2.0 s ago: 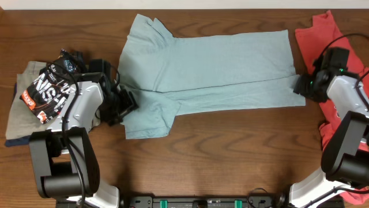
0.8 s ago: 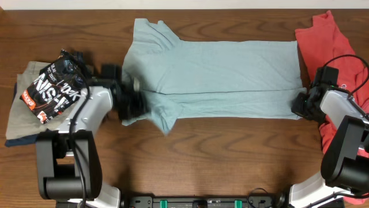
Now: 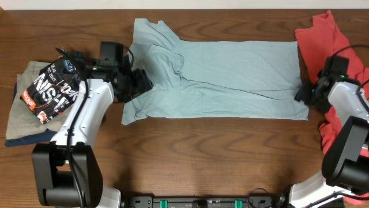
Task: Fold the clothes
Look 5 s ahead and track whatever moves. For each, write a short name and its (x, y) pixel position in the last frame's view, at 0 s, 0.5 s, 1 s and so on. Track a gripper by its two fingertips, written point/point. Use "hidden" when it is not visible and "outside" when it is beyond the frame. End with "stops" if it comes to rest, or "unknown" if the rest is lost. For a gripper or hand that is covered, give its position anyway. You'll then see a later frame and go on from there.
light blue t-shirt: (205, 77) (205, 77) (205, 76) (205, 75) (206, 82) (207, 98) (209, 112) stops
robot's left gripper: (138, 92)/(151, 85) (133, 111)/(146, 105) (132, 111)/(146, 105) (132, 112)/(146, 106) (128, 114)/(145, 107) (132, 136)/(133, 135) (119, 144)/(136, 138) (120, 85)/(142, 79) (128, 59)/(149, 57) (143, 68)/(148, 68) (146, 71)/(147, 71)
robot's right gripper: (299, 95)/(314, 103) (299, 89)/(309, 95) (301, 93)/(301, 93) (295, 72)/(304, 78) (300, 99)/(308, 103) (304, 127)/(304, 127) (303, 135)/(314, 142) (298, 99)/(314, 109) (295, 98)/(311, 108) (297, 95)/(313, 104) (294, 80)/(310, 86)

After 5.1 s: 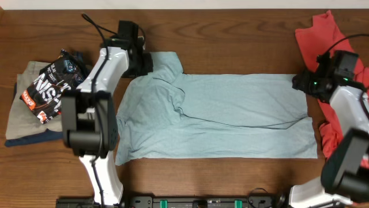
light blue t-shirt: (210, 114) (210, 115) (210, 115) (214, 130) (213, 134) stops
robot's left gripper: (145, 70)/(146, 70) (143, 78)/(143, 78) (140, 80)/(141, 80) (130, 104)/(131, 103) (130, 132)/(131, 132) (122, 139)/(135, 136) (124, 133)/(136, 130) (129, 124)/(141, 121) (152, 106)/(166, 103) (162, 114)/(176, 112) (166, 125)/(167, 125)
robot's right gripper: (294, 78)/(309, 85) (293, 72)/(304, 77) (298, 83)/(298, 83) (320, 106)/(320, 106) (324, 121)/(324, 121) (314, 127)/(332, 136) (298, 129)/(318, 140) (297, 127)/(315, 137) stops

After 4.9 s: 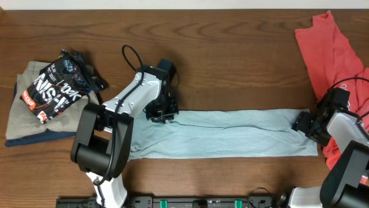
light blue t-shirt: (214, 134) (214, 134) (213, 134) (213, 136) (206, 136) (192, 136) stops
robot's left gripper: (166, 123)/(169, 123) (175, 139)/(176, 138) (156, 129)/(167, 128) (131, 117)/(142, 113) (129, 117)/(140, 113) (129, 117)/(140, 113) (129, 117)/(140, 113) (129, 117)/(140, 113) (129, 117)/(140, 113) (129, 117)/(140, 113) (124, 118)/(143, 112)
robot's right gripper: (296, 127)/(315, 137) (296, 127)/(315, 137) (299, 128)/(310, 134) (304, 138)/(304, 138) (283, 127)/(283, 127) (241, 123)/(243, 123) (209, 120)/(225, 120) (230, 124)/(245, 124) (221, 135)/(221, 135) (207, 147)/(210, 145) (220, 136)/(226, 134)

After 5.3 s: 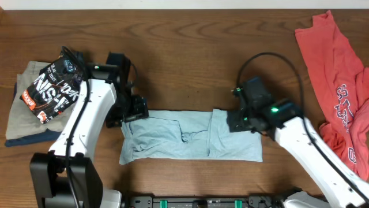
light blue t-shirt: (190, 136) (191, 136) (193, 136) (183, 136) (190, 136) (197, 138) (197, 138) (198, 138) (199, 139) (171, 122) (115, 96)
robot's left gripper: (123, 125)/(145, 120) (123, 140)/(144, 137) (139, 138)/(141, 137) (119, 125)/(120, 125) (171, 119)/(172, 119) (207, 139)/(217, 141) (159, 111)/(181, 109) (165, 124)/(185, 123) (181, 130)/(187, 130) (155, 118)/(156, 118) (68, 85)/(69, 84)
robot's right gripper: (229, 120)/(245, 118) (237, 122)/(254, 121) (242, 121)/(260, 121) (264, 116)/(284, 120) (265, 116)/(285, 120) (265, 117)/(286, 121) (265, 118)/(286, 122) stops

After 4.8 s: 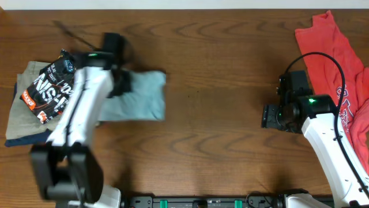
light blue t-shirt: (132, 96) (90, 96) (55, 97) (52, 97) stops
robot's left gripper: (108, 88)/(109, 88) (22, 101)/(24, 98) (30, 103)/(48, 79) (116, 97)/(142, 90) (124, 133)/(154, 131) (110, 129)/(141, 129) (102, 133)/(135, 133) stops
robot's right gripper: (265, 120)/(287, 124) (265, 119)/(287, 123) (262, 114)/(285, 118) (251, 103)/(277, 108) (254, 123)/(282, 129) (267, 119)/(298, 122) (267, 131)/(297, 135) (267, 137)/(298, 141) (269, 120)/(301, 118) (262, 118)/(293, 114) (262, 118)/(293, 114)

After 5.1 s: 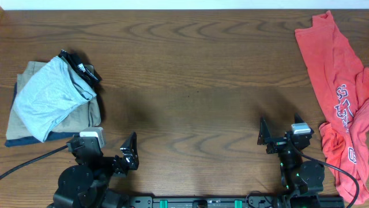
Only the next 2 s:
robot's left gripper: (103, 133)/(135, 133) (103, 133)/(135, 133) (89, 143)/(121, 136) (93, 118)/(124, 115) (98, 119)/(128, 116)

